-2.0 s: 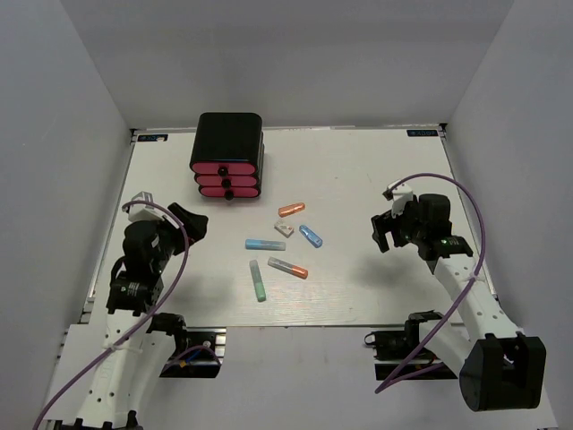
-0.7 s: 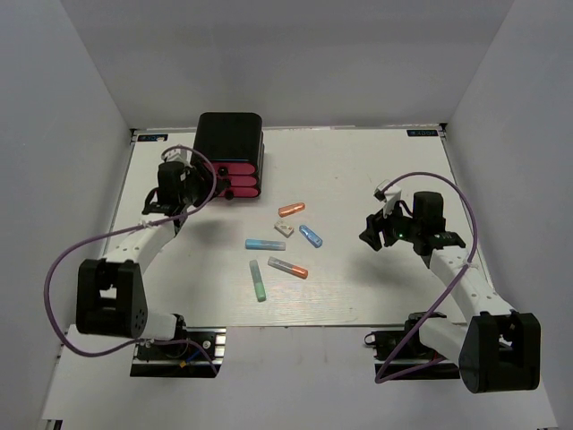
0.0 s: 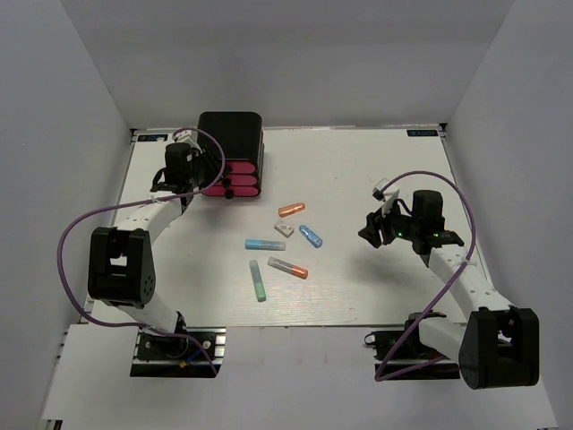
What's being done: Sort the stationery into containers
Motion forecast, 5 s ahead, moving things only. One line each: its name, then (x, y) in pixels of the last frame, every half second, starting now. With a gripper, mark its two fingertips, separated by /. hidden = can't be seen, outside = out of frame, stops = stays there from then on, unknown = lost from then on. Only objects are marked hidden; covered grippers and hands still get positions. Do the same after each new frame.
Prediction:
small blue correction tape: (311, 236) (311, 236) (311, 236) (307, 228) (299, 214) (245, 182) (225, 182) (226, 188) stops
robot's left gripper: (221, 172)/(229, 168) (215, 198)/(227, 194) (202, 203)/(223, 196) (195, 222)/(217, 215) (202, 243)/(220, 234) (207, 251)/(223, 240) (210, 257)/(225, 244) (216, 259)/(229, 247) (217, 254)/(229, 243) (214, 256)/(226, 244) (214, 258)/(226, 246)
robot's right gripper: (359, 232)/(370, 221) (340, 243)/(346, 226) (313, 240)/(319, 223) (308, 238)/(313, 229) (309, 234)/(311, 228) (237, 167)/(239, 158) (225, 184)/(228, 168) (269, 163)/(269, 163) (299, 232)/(295, 210) (292, 220)/(287, 201) (291, 212)/(288, 203)

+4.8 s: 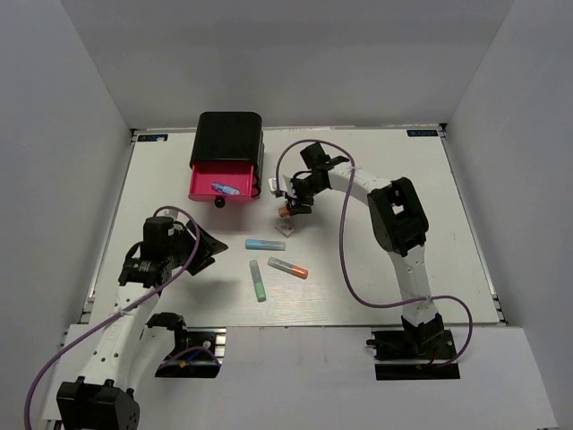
small orange correction tape: (291, 210) (296, 205) (270, 184) (233, 175) (228, 179) (229, 171) (230, 168) hidden hidden hidden hidden
robot's left gripper: (214, 258)/(226, 246) (214, 255)/(226, 242) (216, 256)/(227, 244) (216, 246)/(225, 236) (216, 227)/(223, 222) (218, 207)/(222, 205) (219, 182)/(223, 179) (219, 180)/(222, 176) (222, 199)/(231, 191) (226, 194)/(235, 186) (228, 187)/(232, 182)
robot's right gripper: (290, 215)/(286, 199) (297, 216)/(294, 210) (274, 175)/(274, 167) (225, 178)/(226, 169) (234, 164)/(238, 148) (291, 174)/(295, 167) (313, 184)/(317, 178) (319, 197)/(323, 190) (321, 204)/(325, 197) stops

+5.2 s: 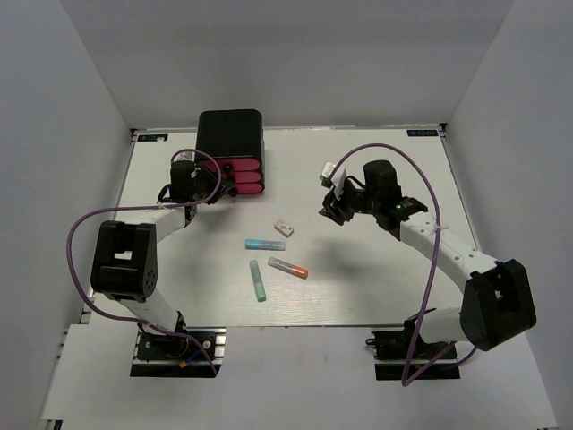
white eraser: (284, 228) (284, 228) (284, 228) (284, 228) (284, 228) (284, 228) (282, 225) (251, 174) (239, 183) (238, 183) (239, 178)
robot's left gripper: (229, 186)/(231, 183) (225, 190)/(233, 181) (227, 183)/(231, 178) (225, 199)/(230, 193) (216, 210)/(226, 200) (204, 219)/(217, 209) (208, 245)/(220, 234) (210, 246)/(221, 234) (210, 243)/(221, 231) (223, 230)/(224, 228) (227, 202)/(229, 199)
robot's right gripper: (319, 211)/(325, 197) (317, 216)/(324, 201) (316, 218)/(323, 202) (306, 234)/(311, 208) (285, 231)/(291, 210) (276, 229)/(284, 210) (283, 230)/(285, 222) (248, 177)/(250, 167) (233, 182)/(237, 166) (253, 168)/(253, 168) (295, 182)/(295, 182)

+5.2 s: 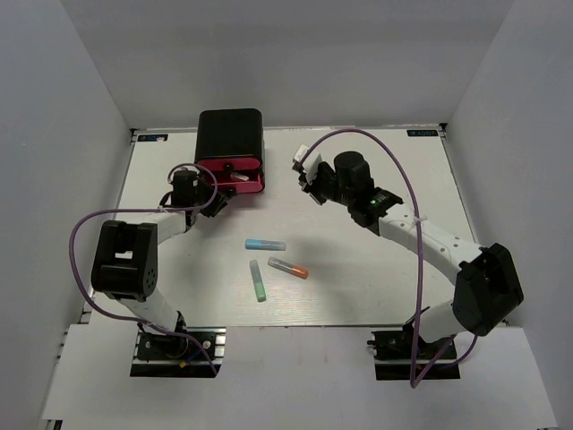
robot's left gripper: (226, 202)/(230, 196) (224, 187)/(231, 175) (228, 207)/(232, 200) (233, 201)/(238, 192) (238, 194)/(243, 185) (244, 198)/(245, 197) (237, 195)/(242, 186) (238, 190)/(242, 181) (239, 187)/(242, 180) (235, 206)/(239, 200) (222, 213)/(234, 200)
robot's right gripper: (300, 182)/(300, 182) (306, 186)/(306, 186) (311, 195)/(311, 195) (314, 197)/(314, 197) (314, 197)/(314, 197) (313, 200)/(313, 200) (312, 204)/(312, 204) (313, 205)/(313, 205) (312, 205)/(313, 205) (300, 243)/(303, 219) (276, 253)/(275, 231)

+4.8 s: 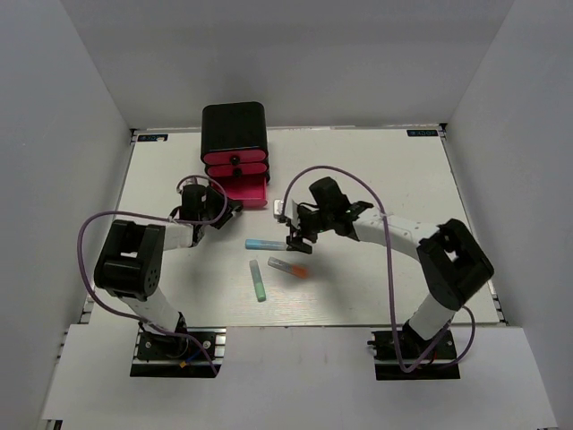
blue highlighter: (265, 245) (265, 245) (265, 246) (254, 223) (236, 181) (238, 192) (239, 199) stops
orange highlighter: (288, 268) (288, 268) (288, 268) (288, 268) (288, 268) (288, 268) (288, 268) (288, 268) (288, 268) (279, 255) (253, 197)
robot's left gripper: (232, 213)/(239, 203) (204, 214)/(220, 198) (197, 258)/(211, 240) (207, 278)/(221, 260) (212, 281)/(226, 264) (213, 279)/(228, 262) (216, 271)/(229, 256) (221, 263)/(234, 249) (221, 265)/(238, 253) (225, 270)/(243, 258) (230, 277)/(251, 267)
robot's right gripper: (286, 249)/(286, 226) (271, 251)/(270, 232) (271, 251)/(270, 240) (262, 230)/(261, 224) (241, 185)/(242, 179) (247, 195)/(248, 183) (258, 184)/(258, 183) (293, 259)/(293, 243) (295, 280)/(296, 261) (291, 271)/(291, 264) (255, 196)/(256, 189)

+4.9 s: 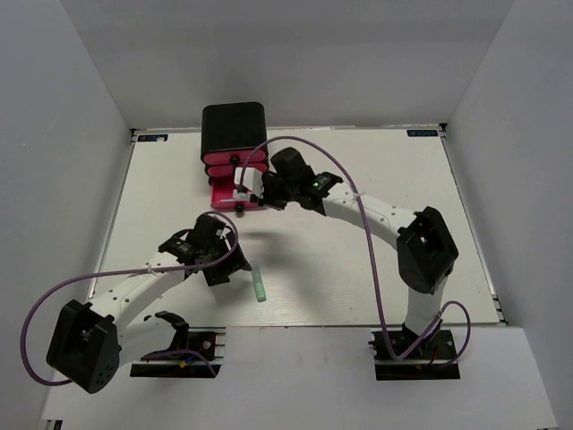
orange highlighter: (254, 198) (243, 188) (243, 191) (244, 193) (244, 193) hidden (244, 194) (244, 195) (244, 195) (244, 195) (245, 186)
green highlighter: (258, 280) (258, 280) (256, 281) (256, 280) (260, 257) (257, 194) (243, 187) (244, 193) (244, 193) (244, 193) (245, 185)
robot's left gripper: (229, 278)/(249, 268) (233, 278)/(255, 269) (242, 277)/(264, 268) (253, 282)/(262, 280) (261, 248)/(267, 246) (257, 197)/(260, 191) (243, 189)/(244, 183) (240, 187)/(242, 175) (235, 236)/(235, 236) (236, 227)/(236, 225) (232, 215)/(235, 199)
robot's right gripper: (260, 203)/(261, 196) (246, 188)/(246, 181) (255, 191)/(257, 178) (306, 191)/(312, 179) (323, 211)/(330, 201) (336, 216)/(336, 216) (341, 224)/(341, 224) (342, 228)/(342, 228) (342, 237)/(342, 237) stops

